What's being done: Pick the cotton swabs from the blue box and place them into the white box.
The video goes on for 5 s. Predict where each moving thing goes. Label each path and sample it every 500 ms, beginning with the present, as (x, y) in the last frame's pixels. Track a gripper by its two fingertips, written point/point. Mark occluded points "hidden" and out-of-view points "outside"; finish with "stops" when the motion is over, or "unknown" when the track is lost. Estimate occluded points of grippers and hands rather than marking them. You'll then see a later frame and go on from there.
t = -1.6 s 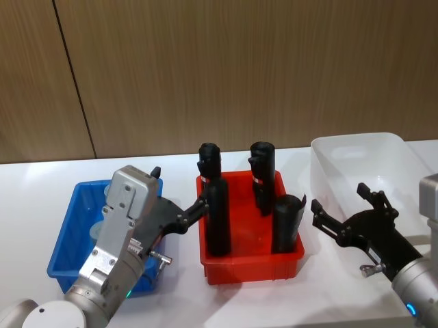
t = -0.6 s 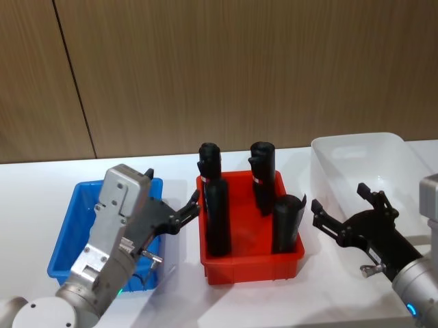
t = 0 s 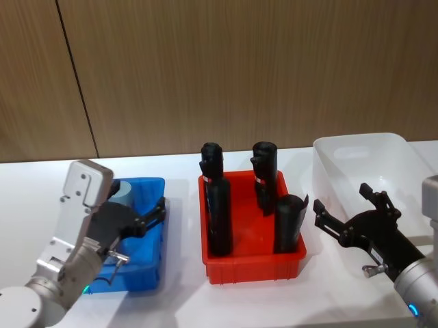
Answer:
cotton swab jar with blue lid: (107, 243) (107, 243) (107, 243) (107, 243) (107, 243) (111, 241) (124, 230) (139, 217) (154, 204) (178, 210) (201, 224)
robot's left gripper: (116, 188)/(159, 205) (89, 207)/(131, 217) (78, 221)/(119, 227) (80, 228)/(119, 232) (87, 232)/(125, 235) (96, 234)/(121, 236) (96, 220)/(122, 224) (112, 199)/(137, 207) (137, 190)/(161, 202) (165, 192)/(185, 210) (192, 204)/(207, 226)

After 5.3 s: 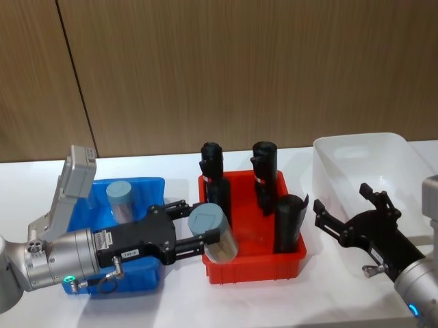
robot's left gripper: (202, 211)/(214, 235) (204, 214)/(215, 239) (204, 215)/(215, 240) (204, 215)/(215, 240) (204, 216)/(215, 241) (204, 216)/(215, 241) (204, 216)/(215, 241) (204, 216)/(215, 241) (204, 216)/(215, 241) (204, 215)/(215, 242) (201, 210)/(216, 247)
robot's right gripper: (315, 202)/(359, 186) (314, 202)/(358, 186) (301, 213)/(342, 190) (282, 234)/(315, 203) (260, 260)/(286, 221) (238, 269)/(260, 227) (222, 269)/(243, 226) (207, 270)/(228, 226) (200, 263)/(216, 229) (199, 259)/(212, 232) (205, 256)/(218, 229)

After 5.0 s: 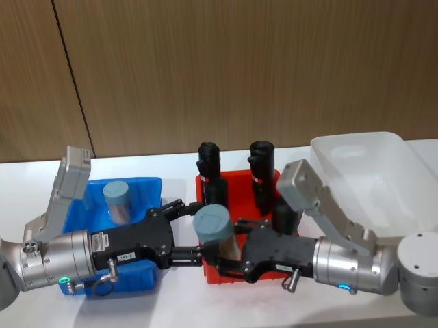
cotton swab jar with blue lid: (217, 235) (260, 223) (309, 206) (353, 176) (376, 163) (386, 196) (396, 230) (398, 237) hidden hidden hidden
robot's left gripper: (201, 210)/(216, 247) (201, 210)/(216, 247) (201, 210)/(216, 248) (201, 210)/(216, 248) (201, 210)/(216, 247) (201, 210)/(216, 248) (202, 208)/(221, 244) (200, 203)/(226, 236) (195, 197)/(226, 227) (187, 191)/(223, 218) (176, 183)/(216, 208)
robot's right gripper: (205, 256)/(218, 229) (239, 244)/(254, 219) (291, 223)/(308, 202) (335, 191)/(356, 176) (359, 174)/(382, 163) (358, 176)/(393, 161) (348, 182)/(384, 166) (331, 191)/(369, 174) (319, 198)/(360, 182) (315, 202)/(359, 186) (315, 202)/(359, 186)

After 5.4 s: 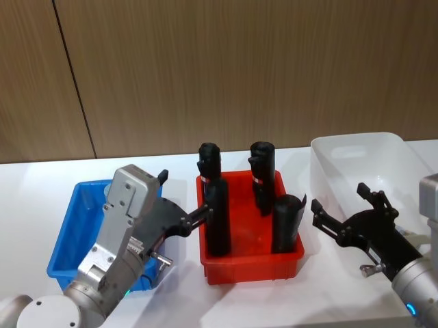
black garbage bag roll: (287, 226) (287, 226) (287, 226) (287, 226) (287, 226) (287, 226) (286, 226) (287, 216) (298, 190) (330, 153) (366, 138)
robot's right gripper: (315, 202)/(359, 186) (315, 202)/(359, 186) (311, 205)/(354, 188) (293, 217)/(332, 197) (281, 218)/(317, 198) (270, 218)/(304, 198) (269, 213)/(293, 199) (270, 206)/(288, 195) (279, 168)/(299, 156) (317, 125)/(339, 115) (355, 114)/(378, 105)

